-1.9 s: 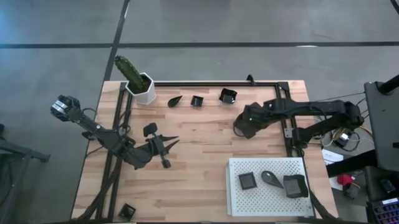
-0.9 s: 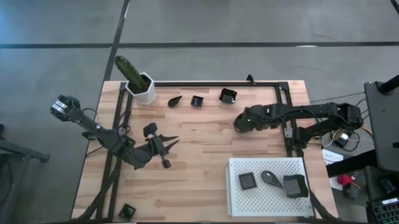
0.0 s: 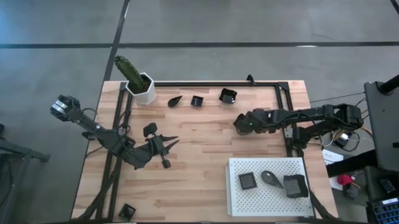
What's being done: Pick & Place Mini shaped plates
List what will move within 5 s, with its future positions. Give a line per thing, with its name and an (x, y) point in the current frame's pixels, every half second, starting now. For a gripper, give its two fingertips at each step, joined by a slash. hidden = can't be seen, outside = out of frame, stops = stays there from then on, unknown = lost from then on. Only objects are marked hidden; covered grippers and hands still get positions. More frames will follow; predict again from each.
black wavy-edged square plate: (242, 123) (241, 124) (241, 124) (249, 132) (265, 153) (279, 169) (291, 181) (294, 183) stops
robot's right gripper: (247, 128)/(253, 128) (250, 129)/(250, 129) (248, 122)/(248, 122) (254, 123)/(254, 123) (266, 143)/(266, 143) (290, 161)/(290, 161) (299, 168)/(299, 168) (297, 173)/(297, 173) (297, 174)/(297, 174) stops

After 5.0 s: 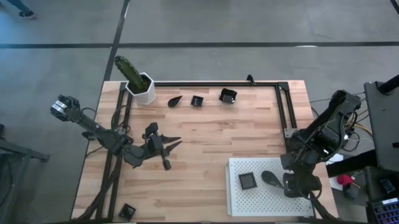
robot's left gripper: (181, 138)/(182, 141) (181, 138)/(182, 141) (181, 138)/(182, 141) (179, 158)/(179, 161) (155, 173)/(154, 176) (137, 193)/(136, 195) (132, 203)/(130, 206) (129, 204)/(128, 207) (131, 207)/(130, 210) (133, 211)/(132, 213) (132, 208)/(132, 208)
robot's right gripper: (296, 177)/(296, 177) (296, 178)/(295, 175) (294, 177)/(293, 175) (266, 145)/(266, 145) (258, 148)/(258, 148) (256, 146)/(256, 146) stops

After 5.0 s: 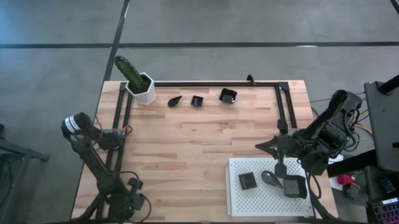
small black square plate: (127, 211) (139, 198) (175, 161) (194, 145) (199, 145) stops
robot's left gripper: (132, 208)/(132, 208) (153, 191)/(153, 191) (181, 150)/(181, 150) (199, 136)/(199, 136) (202, 139)/(202, 139) (201, 139)/(201, 140) (200, 136)/(201, 139) (191, 136)/(192, 139) (177, 144)/(178, 147) stops
robot's right gripper: (255, 146)/(255, 146) (255, 147)/(255, 147) (255, 147)/(255, 147) (256, 147)/(256, 147) (255, 147)/(255, 147) (255, 147)/(255, 146) (248, 136)/(248, 136) (229, 131)/(229, 131) (214, 138)/(214, 138) (208, 141)/(210, 138) (204, 143)/(207, 140)

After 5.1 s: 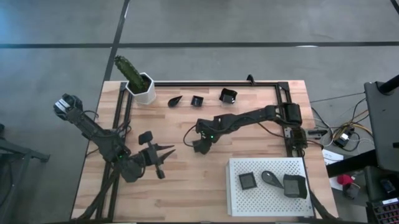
small black square plate: (199, 146) (199, 146) (201, 146) (213, 147) (225, 147) (242, 160) (249, 176) (247, 181) stops
robot's right gripper: (203, 144)/(206, 141) (202, 144)/(205, 142) (203, 143)/(204, 143) (205, 140)/(205, 140) (223, 141)/(223, 141) (243, 157)/(243, 157) (247, 173)/(247, 173) (244, 176)/(244, 176) (245, 177)/(244, 175) (247, 175)/(245, 171) (229, 144)/(229, 143)

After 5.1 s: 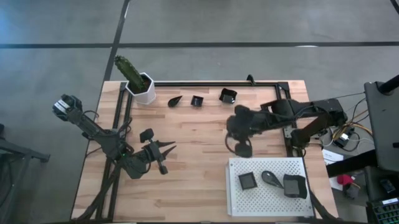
black wavy-edged square plate: (228, 96) (228, 96) (228, 96) (228, 96) (228, 96) (228, 96) (228, 96) (229, 97) (228, 101) (240, 121) (255, 145)
robot's right gripper: (228, 137)/(228, 137) (228, 110)/(228, 110) (221, 100)/(221, 100) (215, 102)/(217, 101) (217, 101)/(220, 98) (219, 103)/(222, 100) (222, 102)/(225, 99) (223, 101)/(224, 100) (227, 106)/(227, 106) (235, 129)/(235, 129) (253, 154)/(253, 154)

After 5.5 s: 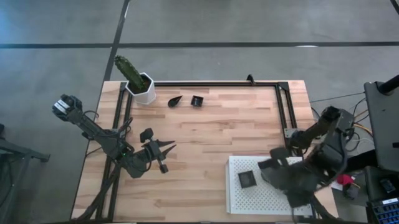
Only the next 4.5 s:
black wavy-edged square plate: (270, 169) (277, 174) (285, 179) (292, 184) stops
robot's left gripper: (175, 141)/(176, 144) (175, 141)/(176, 144) (175, 141)/(176, 144) (175, 141)/(176, 144) (175, 141)/(176, 144) (176, 139)/(177, 141) (180, 119)/(181, 121) (170, 100)/(172, 102) (172, 102)/(175, 104) (177, 101)/(180, 104)
robot's right gripper: (272, 180)/(272, 180) (290, 194)/(290, 194) (291, 193)/(291, 193) (292, 192)/(292, 192) (291, 192)/(291, 190) (289, 189)/(288, 185) (271, 152)/(271, 152) (269, 125)/(269, 125) (267, 117)/(267, 117) (266, 118)/(266, 118)

